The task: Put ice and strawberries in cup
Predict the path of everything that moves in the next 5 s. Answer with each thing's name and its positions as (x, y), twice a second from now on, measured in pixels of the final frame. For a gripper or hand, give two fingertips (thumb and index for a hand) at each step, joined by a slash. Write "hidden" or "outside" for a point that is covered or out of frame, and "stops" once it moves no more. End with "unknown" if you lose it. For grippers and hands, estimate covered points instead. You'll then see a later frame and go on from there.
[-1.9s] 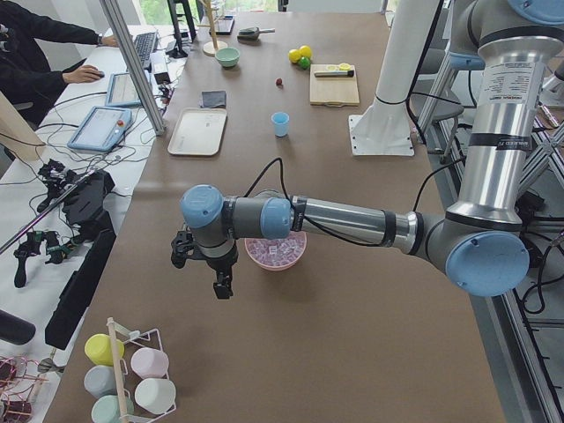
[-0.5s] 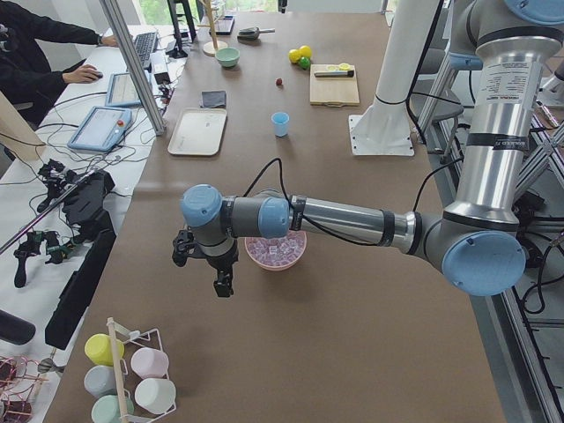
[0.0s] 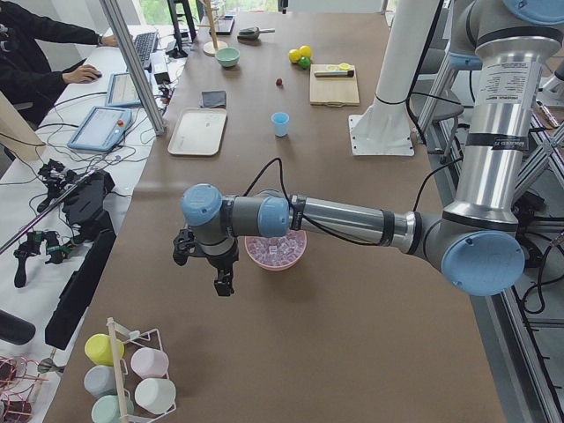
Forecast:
hand on the left: (94, 70)/(103, 74) (94, 69)/(102, 74) (93, 69)/(102, 73) (89, 69)/(98, 73) (77, 69)/(84, 74) (69, 72)/(74, 76) (66, 79)/(70, 83) (63, 86)/(67, 89) stops
hand on the right: (118, 46)/(126, 41) (118, 46)/(126, 41) (118, 46)/(126, 41) (113, 46)/(120, 44) (93, 49)/(100, 51) (80, 50)/(87, 56) outside outside outside outside outside
robot's left gripper: (230, 292)/(235, 262) (231, 291)/(236, 261) (232, 291)/(237, 261) (230, 290)/(236, 261) (229, 289)/(235, 260) (229, 285)/(235, 255) (230, 296)/(237, 268) (231, 290)/(239, 261) (236, 282)/(244, 253) (249, 259)/(256, 232) (254, 252)/(263, 227)

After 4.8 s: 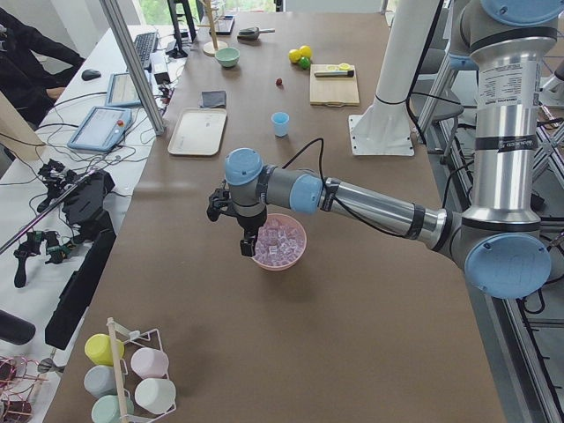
robot's left gripper: (253, 253)/(261, 227) (254, 251)/(263, 226) (248, 257)/(257, 231) (251, 257)/(259, 231) (259, 252)/(265, 228) (267, 250)/(272, 228) (266, 251)/(271, 230) (265, 253)/(271, 233) (266, 255)/(271, 233) (263, 256)/(269, 236) (265, 256)/(270, 238)

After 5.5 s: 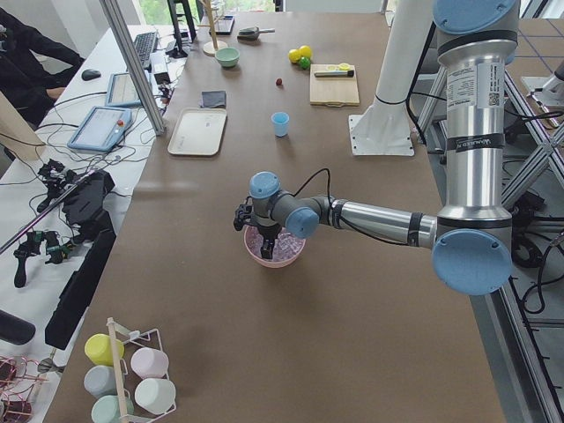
robot's left gripper: (270, 258)/(275, 240) (270, 257)/(275, 239) (270, 252)/(274, 236) (270, 246)/(275, 230) (269, 243)/(274, 226) (270, 246)/(275, 229) (273, 245)/(278, 228) (274, 246)/(279, 229) (274, 247)/(279, 231) stops

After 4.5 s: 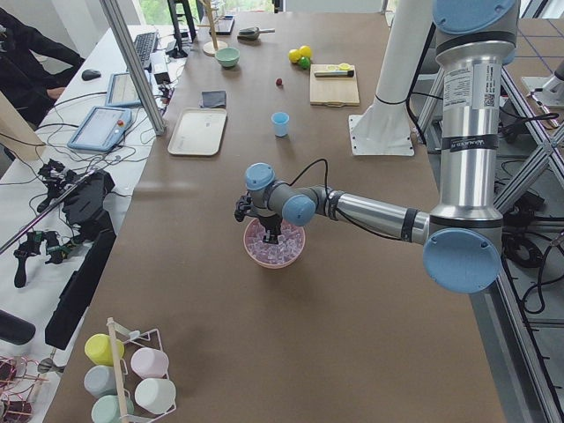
clear ice cube: (279, 241) (280, 241) (281, 240) (278, 237) (267, 229) (256, 206) (248, 170) hidden hidden hidden hidden
robot's left gripper: (276, 244)/(278, 236) (277, 245)/(281, 234) (278, 243)/(280, 235) (278, 239)/(280, 233) (268, 228)/(270, 222) (243, 205)/(246, 199) (258, 155)/(260, 149) (283, 126)/(285, 121) (284, 116)/(285, 111) (277, 118)/(278, 113) (276, 116)/(277, 111)

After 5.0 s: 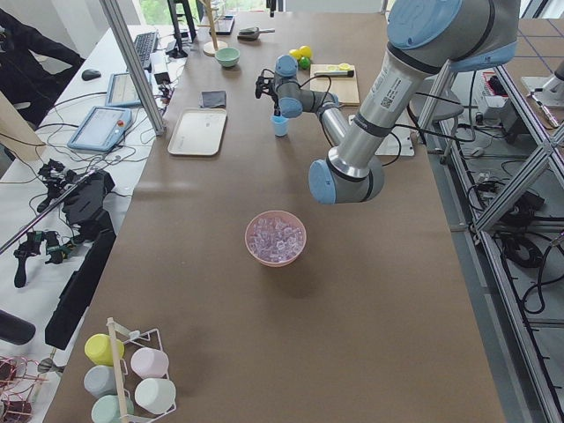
robot's left gripper: (277, 116)/(278, 111) (275, 116)/(276, 101) (251, 143)/(254, 128) (238, 195)/(245, 178) (250, 243)/(257, 226) (261, 251)/(267, 235) (273, 250)/(278, 234) (278, 247)/(283, 232) (287, 252)/(291, 238) (290, 253)/(294, 239) (291, 253)/(296, 239)

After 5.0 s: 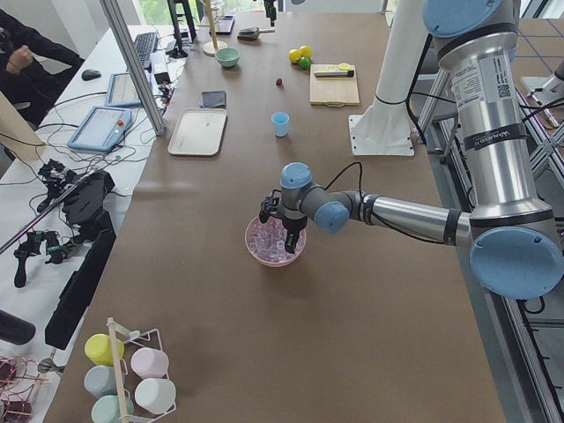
clear ice cube: (293, 250) (293, 250) (293, 250) (294, 250) (294, 249) (293, 246) (281, 228) (255, 181) (268, 137) hidden hidden
hand on the left: (23, 48)/(27, 48) (38, 64)/(42, 66) (53, 80)/(57, 83) (60, 87)/(64, 91) stops
robot's left gripper: (291, 253)/(296, 239) (292, 254)/(296, 241) (292, 254)/(296, 242) (293, 254)/(297, 244) (294, 251)/(296, 244) (294, 248)/(297, 242) (270, 233)/(273, 227) (248, 177)/(251, 171) (266, 134)/(268, 128) (275, 121)/(277, 115) (279, 118)/(280, 113)

